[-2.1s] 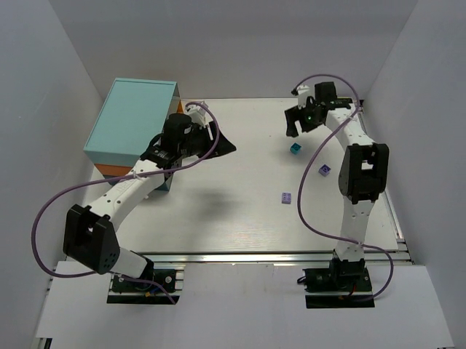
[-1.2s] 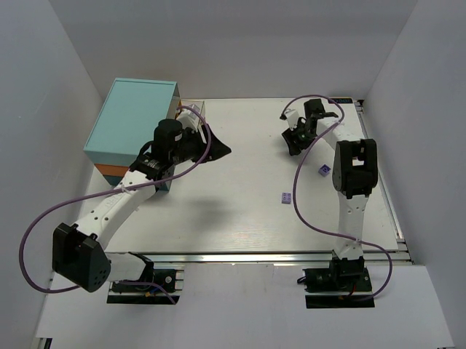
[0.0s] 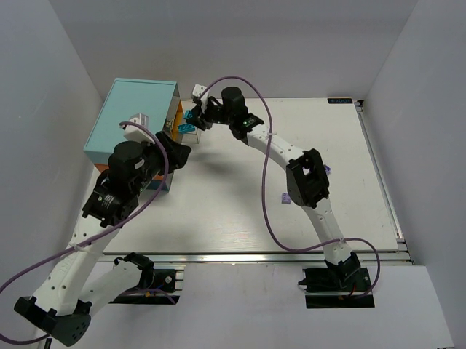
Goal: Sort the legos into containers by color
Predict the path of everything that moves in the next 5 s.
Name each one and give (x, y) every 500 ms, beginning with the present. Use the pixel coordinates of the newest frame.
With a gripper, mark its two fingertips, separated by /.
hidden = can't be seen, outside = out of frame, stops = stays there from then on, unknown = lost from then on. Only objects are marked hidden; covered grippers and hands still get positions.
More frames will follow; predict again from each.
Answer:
small teal lego brick: (189, 116) (192, 135) hidden hidden hidden hidden hidden hidden hidden hidden hidden
small clear drawer: (190, 121) (190, 121) (190, 121) (185, 122) (176, 122) hidden hidden (167, 122) stops
robot's left gripper: (176, 151)/(189, 147) (182, 148)/(191, 146) (218, 136)/(218, 136) (209, 129)/(209, 129) (185, 130)/(203, 131) (177, 131)/(195, 132) (182, 137)/(186, 137) (178, 147)/(185, 148) (175, 144)/(184, 145) (176, 148)/(183, 148) (177, 148)/(180, 149)
robot's right gripper: (187, 120)/(190, 113) (188, 117)/(192, 110) (269, 99)/(269, 99) (283, 124)/(283, 124) (286, 126)/(286, 126) (286, 129)/(286, 129) (285, 133)/(285, 133) stops

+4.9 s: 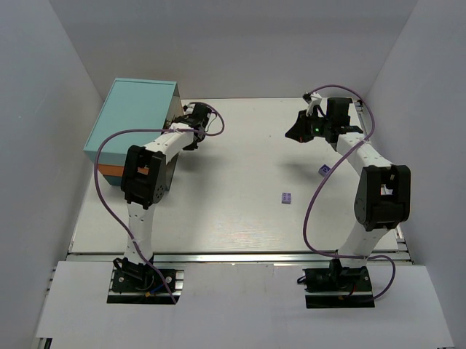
wide clear drawer: (162, 152) (167, 152) (180, 153) (184, 153) stops
robot's left gripper: (177, 148)/(180, 148) (182, 149)/(182, 149) (201, 151)/(201, 151) (201, 146)/(216, 148) (219, 137)/(221, 137) (273, 176)/(284, 179) (264, 187)/(277, 189) (257, 175)/(272, 177) (226, 148)/(238, 149) (202, 148)/(214, 146) (215, 149)/(217, 148)
robot's right gripper: (286, 135)/(286, 135) (286, 134)/(286, 134) (286, 134)/(286, 134) (284, 137)/(289, 135) (291, 145)/(291, 144) (308, 162)/(326, 157) (316, 179)/(332, 170) (319, 171)/(324, 167) (267, 142)/(270, 136) (192, 148)/(194, 143) (177, 145)/(181, 138)

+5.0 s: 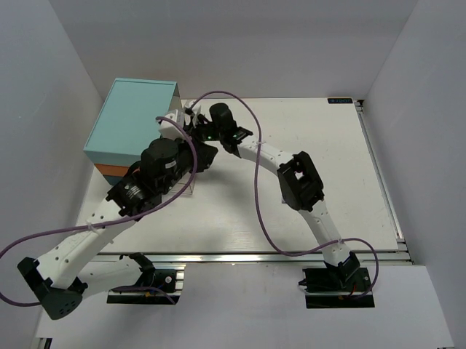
purple lego brick: (286, 198) (286, 198) (286, 198) (286, 198) (286, 198) hidden hidden (181, 162) (181, 162) (181, 162) hidden
wide clear drawer: (184, 153) (184, 153) (184, 153) (184, 153) (184, 153) (184, 153) (184, 153) (184, 153) (184, 153) (184, 153) (169, 153)
robot's left gripper: (215, 149)/(217, 148) (257, 164)/(273, 164) (275, 185)/(292, 188) (278, 194)/(295, 200) (280, 196)/(291, 201) (263, 192)/(271, 195) (200, 146)/(208, 147) (175, 149)/(186, 150) (191, 146)/(191, 146) (212, 157)/(212, 157) (182, 149)/(197, 151)
robot's right gripper: (177, 145)/(181, 138) (277, 109)/(279, 108) (305, 147)/(313, 148) (311, 146)/(319, 147) (313, 148)/(321, 150) (311, 155)/(311, 155) (293, 167)/(293, 167) (286, 172)/(287, 172) (253, 158)/(253, 158) (259, 151)/(259, 151) (270, 152)/(270, 152)

